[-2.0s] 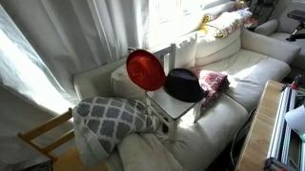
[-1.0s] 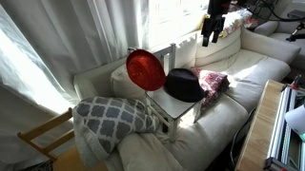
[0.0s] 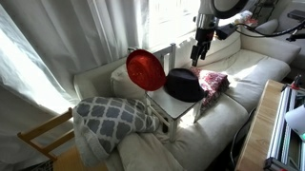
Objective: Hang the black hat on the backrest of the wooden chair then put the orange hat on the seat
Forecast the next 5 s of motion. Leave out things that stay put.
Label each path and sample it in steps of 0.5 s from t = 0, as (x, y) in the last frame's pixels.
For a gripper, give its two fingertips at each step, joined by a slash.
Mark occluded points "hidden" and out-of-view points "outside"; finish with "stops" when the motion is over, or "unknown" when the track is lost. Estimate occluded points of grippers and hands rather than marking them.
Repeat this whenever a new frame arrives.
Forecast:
black hat: (184, 85) (184, 85) (184, 85) (184, 85) (184, 84) (186, 80) (194, 68) (200, 53) (195, 41) (183, 43) (176, 52)
gripper: (202, 59)/(195, 66) (196, 67)/(189, 75) (191, 73)/(185, 81) (189, 77)/(184, 83) (186, 80)/(186, 81) (191, 73)/(190, 73) (199, 60)/(198, 61) (208, 45)/(208, 45) (203, 33)/(203, 33) (192, 35)/(192, 35) (185, 47)/(184, 47)

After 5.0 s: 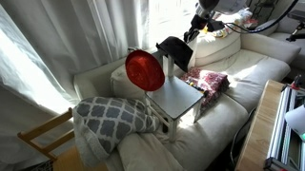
black hat: (176, 52) (173, 54) (178, 57) stops
gripper: (185, 47)/(184, 47) (183, 53)/(179, 54) (190, 47)/(181, 52) (194, 47)/(184, 53) (188, 58)/(176, 63) (186, 62)/(173, 67) (174, 68)/(162, 76) (160, 69)/(150, 80) (151, 70)/(139, 81) (151, 68)/(141, 78) (149, 72)/(145, 75)

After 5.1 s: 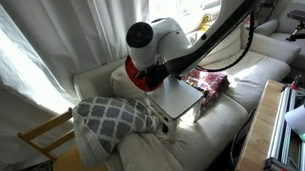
orange-red sequined hat: (144, 70) (145, 68) (145, 66) (152, 72) (165, 82) (172, 88) (174, 94) (173, 98) (172, 100) stops
gripper: (149, 72)/(145, 75) (147, 70)/(146, 70) (144, 60)/(143, 60) (155, 66)/(154, 67) (171, 74)/(170, 74) (176, 80)/(175, 80) (179, 86)/(179, 86) (181, 91)/(178, 91) (183, 89)/(173, 89) (187, 75)/(175, 78) (202, 48)/(193, 54)

